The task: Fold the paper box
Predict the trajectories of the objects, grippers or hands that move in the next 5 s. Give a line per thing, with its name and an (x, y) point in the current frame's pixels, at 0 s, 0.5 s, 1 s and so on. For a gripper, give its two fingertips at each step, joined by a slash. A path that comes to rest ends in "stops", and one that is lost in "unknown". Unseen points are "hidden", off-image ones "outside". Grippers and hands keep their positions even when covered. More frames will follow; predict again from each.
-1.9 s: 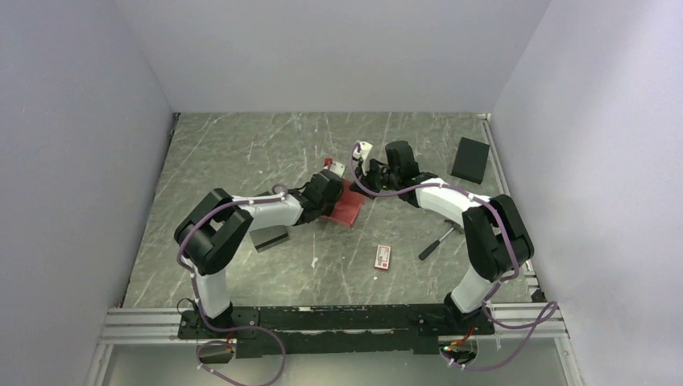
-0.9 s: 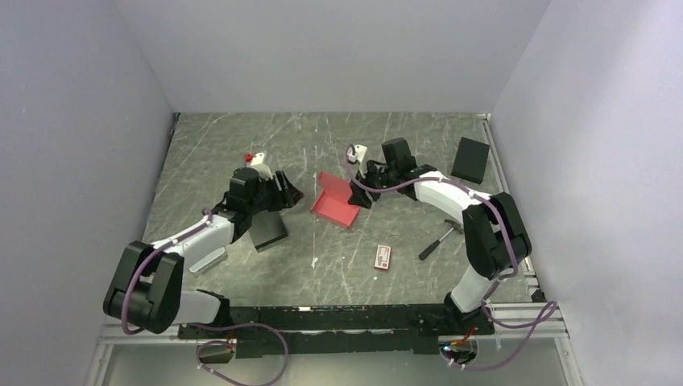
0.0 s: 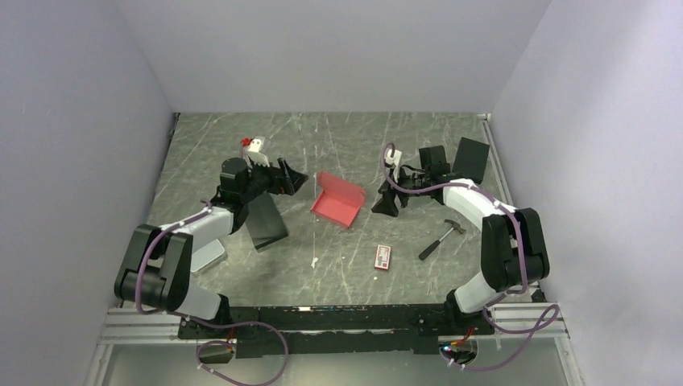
red paper box: (338, 200) (338, 200) (338, 202) (338, 203) (337, 206) (335, 214) (333, 221) (334, 222) (335, 223) (337, 223) (342, 222)
robot's left gripper: (286, 172)/(306, 176) (316, 138)/(323, 165) (351, 174)/(347, 195) (345, 188)/(344, 193) (341, 196)/(341, 196) (333, 201)/(333, 201) (334, 206)/(334, 206) (336, 206)/(336, 206) (337, 208)/(337, 208) (339, 209)/(339, 209) (343, 209)/(343, 209)
robot's right gripper: (372, 209)/(378, 192) (375, 214)/(378, 193) (379, 215)/(380, 194) (381, 215)/(382, 194) (381, 212)/(384, 193) (378, 189)/(381, 182) (362, 197)/(363, 188) (359, 206)/(358, 194) (356, 210)/(354, 198) (352, 212)/(351, 205) (351, 213)/(349, 207)

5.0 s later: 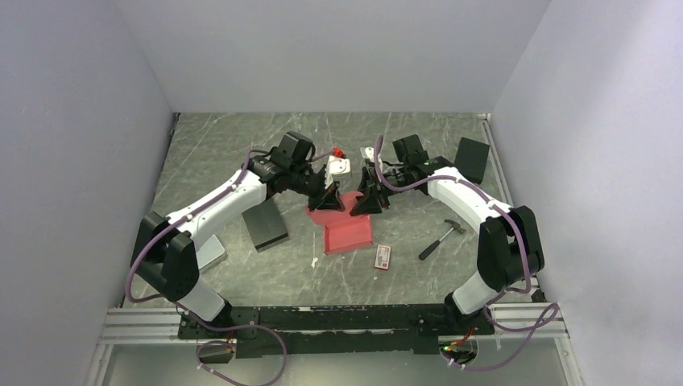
red paper box: (343, 222) (344, 222) (343, 224) (344, 224) (350, 217) (353, 211) (354, 205) (352, 201) (353, 197) (348, 194) (348, 193)
robot's left gripper: (344, 209)/(344, 209) (345, 208)/(345, 208) (344, 211)/(344, 211) (344, 209)/(344, 209) (297, 179)/(310, 205) (296, 179)/(305, 200) (306, 177)/(309, 194) (321, 189)/(324, 197) (327, 191)/(327, 191) (324, 185)/(325, 185) (295, 177)/(317, 178)
robot's right gripper: (350, 213)/(348, 207) (348, 209)/(348, 207) (352, 216)/(350, 209) (351, 211)/(351, 211) (359, 205)/(359, 205) (366, 194)/(366, 193) (366, 192)/(365, 191) (364, 188)/(364, 188) (363, 186)/(363, 185) stops

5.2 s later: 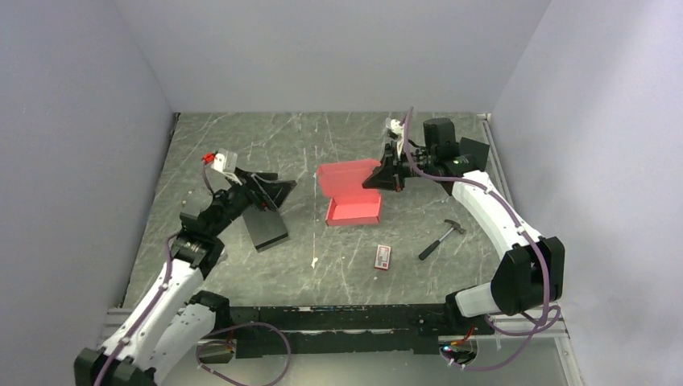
robot's left gripper: (277, 174)/(295, 181) (300, 165)/(303, 181) (321, 175)/(318, 193) (325, 178)/(321, 198) (327, 179)/(323, 200) (328, 179)/(326, 193) (329, 176)/(329, 186) (331, 173)/(331, 185) (295, 171)/(298, 182) (313, 174)/(316, 184) (318, 174)/(320, 186)

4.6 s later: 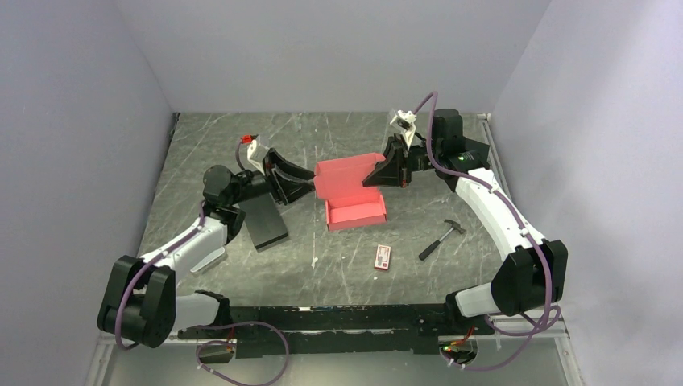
robot's left gripper: (315, 174)/(318, 184) (318, 174)/(320, 187) (326, 179)/(327, 191) (300, 170)/(303, 183) (306, 176)/(308, 182) (317, 179)/(318, 188) (320, 180)/(320, 190) (325, 180)/(324, 189) (328, 185)/(328, 185) (335, 185)/(334, 188) (336, 185)/(336, 185)

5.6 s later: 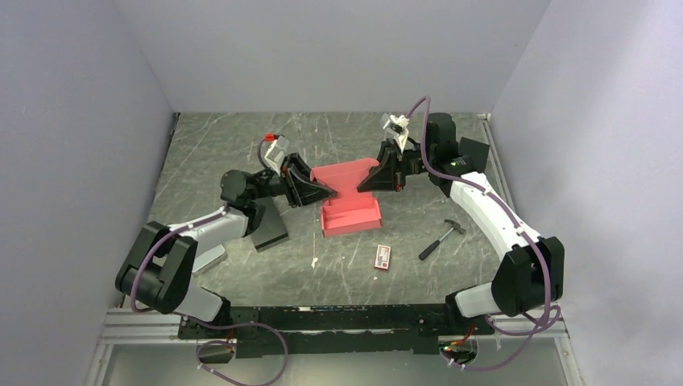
red paper box: (347, 197) (346, 197) (348, 203) (349, 214) (348, 223) (346, 223) (338, 220) (323, 217) stops
robot's left gripper: (337, 187)/(336, 191) (340, 193)/(340, 196) (339, 189)/(338, 198) (314, 162)/(320, 188) (335, 190)/(339, 206) (338, 201)/(339, 204) (331, 202)/(331, 202) (319, 200)/(319, 200) stops
robot's right gripper: (357, 188)/(357, 187) (357, 187)/(357, 187) (358, 188)/(358, 188) (357, 203)/(357, 202) (353, 210)/(353, 210) (353, 210)/(353, 210) (355, 215)/(352, 195) (378, 245)/(375, 218) (387, 271)/(380, 242) (384, 270)/(381, 242) (372, 257)/(372, 236)

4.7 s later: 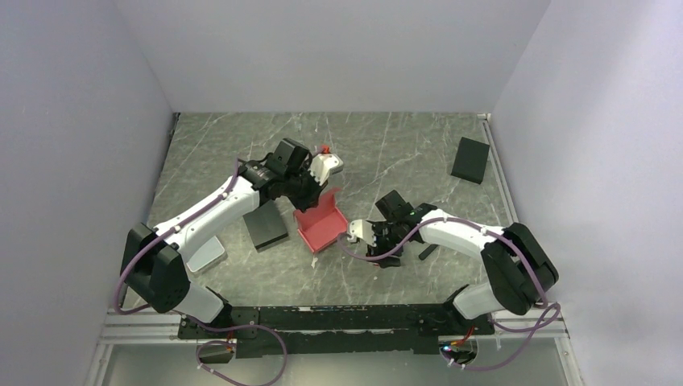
small red and white card pack: hidden (347, 219) (344, 221) (339, 225) (331, 224) (324, 220) (324, 220) (324, 220) (324, 220) hidden hidden
robot's left gripper: (316, 204)/(316, 204) (317, 201)/(317, 201) (319, 199)/(319, 199) (319, 198)/(319, 198) (321, 204)/(322, 205) (314, 195)/(327, 202) (280, 198)/(285, 199) (294, 212)/(297, 212) (304, 219)/(306, 219) (308, 221)/(310, 221) (307, 222)/(313, 222)
robot's right gripper: (382, 264)/(381, 243) (352, 237)/(355, 216) (334, 230)/(342, 212) (331, 233)/(344, 209) (352, 211)/(363, 189) (354, 213)/(362, 195) (342, 177)/(347, 168) (311, 193)/(313, 188) (320, 203)/(321, 199) (329, 220)/(331, 216) (338, 230)/(339, 226)

